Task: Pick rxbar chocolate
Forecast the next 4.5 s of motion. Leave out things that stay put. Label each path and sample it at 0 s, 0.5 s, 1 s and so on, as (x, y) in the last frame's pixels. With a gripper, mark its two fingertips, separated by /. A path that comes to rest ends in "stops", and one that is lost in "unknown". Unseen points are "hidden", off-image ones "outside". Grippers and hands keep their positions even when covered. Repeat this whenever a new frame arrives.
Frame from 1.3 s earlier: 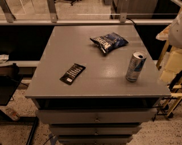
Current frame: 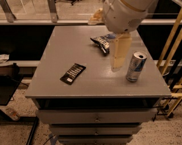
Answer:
black chocolate rxbar: (73, 74) (73, 74) (73, 74) (73, 74) (73, 74) (73, 74) (73, 74) (75, 77) (73, 76) (74, 61)
robot gripper: (89, 23)/(115, 70) (80, 25)/(109, 70) (65, 33)/(99, 68) (59, 47)/(92, 73) (54, 58)/(86, 80) (56, 63)/(86, 83) (63, 67)/(88, 82) (72, 69)/(86, 78) (73, 68)/(83, 75) (75, 53)/(85, 62)

